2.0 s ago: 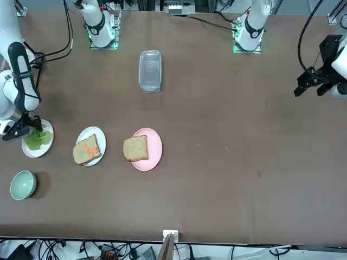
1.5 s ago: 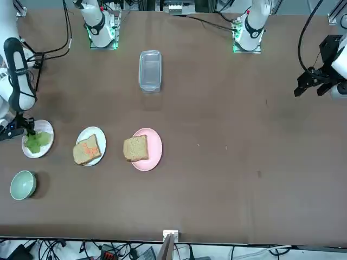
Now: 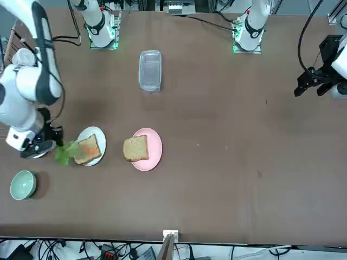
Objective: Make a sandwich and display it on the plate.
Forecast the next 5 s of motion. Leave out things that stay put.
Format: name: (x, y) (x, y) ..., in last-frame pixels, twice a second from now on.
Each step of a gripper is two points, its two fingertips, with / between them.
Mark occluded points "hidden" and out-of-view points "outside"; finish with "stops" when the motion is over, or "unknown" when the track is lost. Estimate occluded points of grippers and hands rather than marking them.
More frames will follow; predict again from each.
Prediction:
green lettuce leaf: (69, 152) (78, 153) (82, 153) (83, 152) (85, 151) (86, 151) (86, 151) (86, 151) (86, 151) hidden (86, 151)
left gripper: (63, 145)/(61, 146) (76, 142)/(74, 143) (83, 141)/(80, 142) (83, 140)/(81, 141) (86, 140)/(84, 141) (89, 138)/(81, 140) (87, 137)/(78, 140) (103, 138)/(97, 142) (115, 142)/(111, 146) (124, 148)/(119, 151) (127, 151)/(123, 154)

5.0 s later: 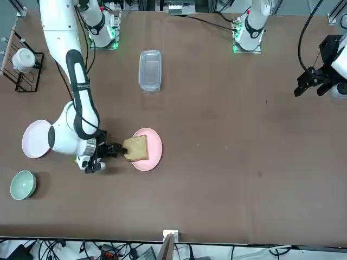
plain bread slice: (136, 148) (136, 148) (137, 148) (137, 149) (132, 148) (118, 144) (103, 141) (92, 142) (85, 142) stops
left gripper: (127, 151)/(123, 154) (131, 151)/(126, 154) (132, 151)/(129, 154) (131, 152)/(130, 154) (125, 151)/(124, 153) (110, 148)/(109, 149) (95, 144)/(94, 145) (84, 145)/(83, 146) (77, 145)/(76, 146) stops

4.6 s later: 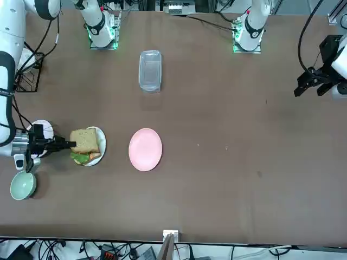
left gripper: (76, 144)/(75, 145) (76, 144)/(75, 145) (75, 144)/(73, 147) (72, 144)/(69, 150) (68, 145)/(61, 154) (57, 143)/(47, 151) (43, 135)/(29, 142) (29, 127)/(10, 134) (32, 109)/(11, 114) (41, 88)/(19, 90) (43, 76)/(20, 79)

